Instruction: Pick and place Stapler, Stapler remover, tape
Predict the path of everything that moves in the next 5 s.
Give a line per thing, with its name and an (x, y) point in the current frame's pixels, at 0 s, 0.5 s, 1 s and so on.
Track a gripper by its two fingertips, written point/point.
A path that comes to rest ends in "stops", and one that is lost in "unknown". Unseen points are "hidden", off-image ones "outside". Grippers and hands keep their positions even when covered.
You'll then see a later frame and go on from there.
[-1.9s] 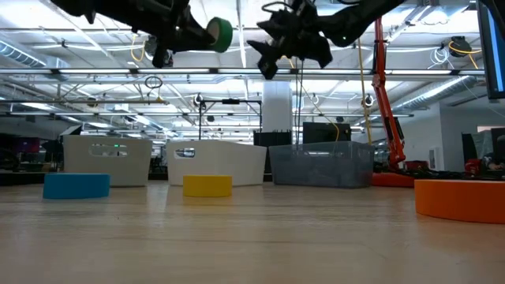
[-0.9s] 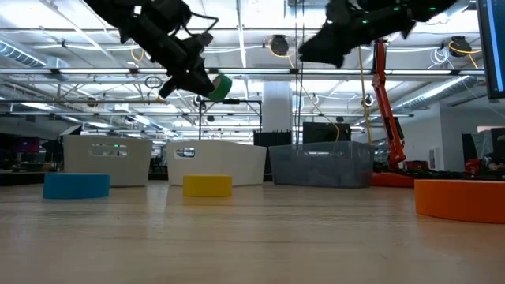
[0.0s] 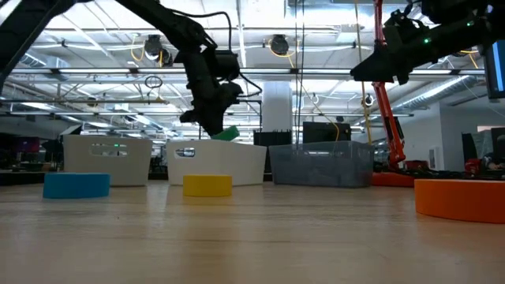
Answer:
robot's left gripper: (219, 139)/(220, 138) (220, 158)/(222, 157) (232, 158)/(234, 157) (231, 164)/(233, 164) (226, 166)/(234, 163) (219, 112)/(227, 106) (204, 76)/(210, 66) (152, 109)/(155, 104) (199, 131)/(192, 131) (216, 146)/(208, 145) (214, 178)/(206, 178)

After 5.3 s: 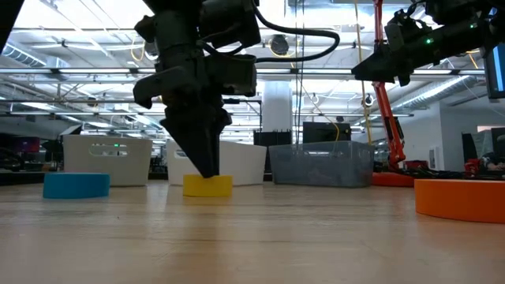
yellow tape roll: (208, 185) (216, 174) (211, 172) (206, 186) (203, 166) (201, 134) (209, 76) (226, 106) hidden hidden hidden
robot's left gripper: (213, 178)/(207, 178) (211, 178)/(210, 178) (205, 181)/(202, 181) (209, 179)/(203, 179) (204, 195)/(199, 195) (207, 126)/(207, 124) (211, 70)/(212, 69) (234, 110)/(235, 110) (230, 153)/(232, 152) (231, 160)/(233, 159) (230, 160)/(233, 159)

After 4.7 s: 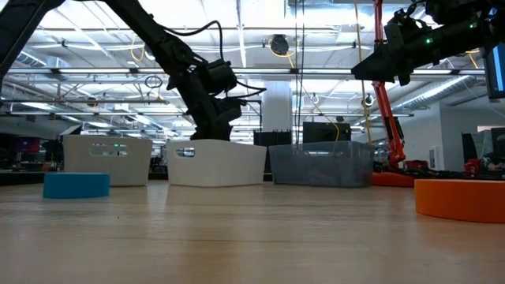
blue tape roll: (77, 185) (77, 185) (77, 185) (77, 185) (77, 185) (77, 185) (77, 185) (77, 185) (75, 185) (73, 183) (152, 110)
robot's left gripper: (231, 160)/(233, 159) (230, 160)/(234, 158) (228, 125)/(234, 122) (185, 84)/(185, 76) (134, 92)/(129, 84) (98, 133)/(96, 125) (86, 166)/(82, 162) (83, 178)/(79, 175) (80, 195)/(76, 194) (83, 193)/(82, 192) (174, 89)/(175, 84)

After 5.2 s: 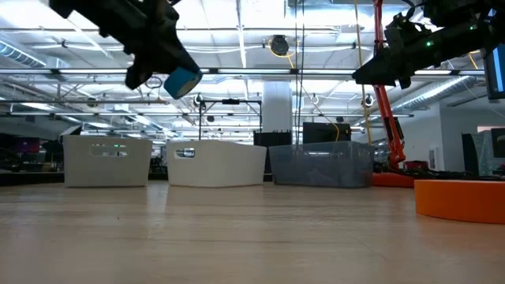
blue tape roll: (183, 81) (208, 102) (210, 131) hidden hidden hidden hidden hidden hidden hidden hidden
robot's left gripper: (197, 74)/(198, 70) (224, 91)/(226, 90) (214, 143)/(215, 143) (223, 139)/(224, 138) (228, 160)/(230, 159) (232, 166)/(233, 165) (233, 166)/(234, 164) (230, 160)/(234, 155) (228, 87)/(233, 77) (213, 52)/(218, 36) (223, 32)/(226, 14)
robot's right gripper: (352, 77)/(355, 82) (352, 77)/(355, 82) (352, 79)/(356, 84) (352, 79)/(356, 84) (352, 79)/(356, 85) (352, 80)/(356, 85) (352, 80)/(356, 84) (352, 79)/(356, 84) (351, 72)/(353, 81) (365, 29)/(357, 44) (380, 12)/(365, 28)

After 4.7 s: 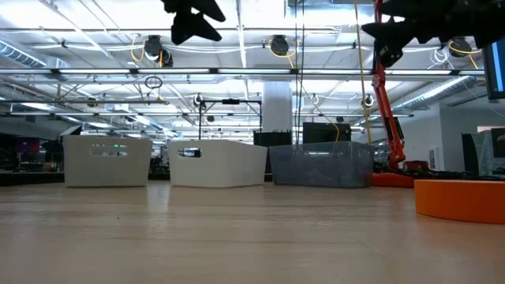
orange tape roll: (462, 201) (462, 201) (462, 201) (463, 201) (463, 201) (473, 199) (411, 144) (285, 39) (246, 14) (241, 13) (241, 12)
robot's left gripper: (220, 39)/(223, 22) (233, 24)/(234, 3) (197, 41)/(193, 17) (133, 36)/(123, 13) (96, 35)/(79, 12) (91, 40)/(73, 17) (93, 36)/(78, 11) outside outside outside (225, 10)/outside
robot's right gripper: (375, 12)/(362, 29) (389, 22)/(372, 37) (437, 52)/(409, 70) (447, 105)/(420, 121) (456, 172)/(434, 177) (469, 203)/(453, 203) (448, 185)/(445, 186) (274, 51)/(275, 55) (245, 20)/(246, 23) (244, 24)/(245, 26) (242, 20)/(243, 23)

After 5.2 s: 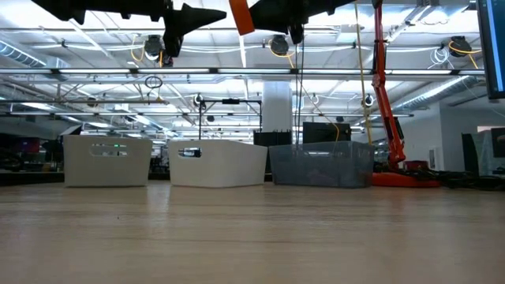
orange tape roll: (241, 12) (241, 10) (241, 8) (236, 27) (223, 71) (212, 95) (209, 113) (209, 142) (202, 155) (202, 155) hidden
robot's left gripper: (225, 11)/outside (239, 8)/outside outside (238, 3)/outside (229, 67)/(230, 63) (215, 90)/(217, 88) (215, 108)/(217, 107) (217, 142)/(219, 141) (215, 155)/(218, 154) (215, 157)/(218, 156) (215, 161)/(218, 159)
robot's right gripper: (242, 20)/(243, 22) (241, 19)/(242, 21) (241, 17)/(242, 19) (241, 12)/(243, 22) (293, 16)/(293, 27) (332, 14)/(329, 25) (347, 21)/(347, 34) (358, 19)/(356, 32) stops

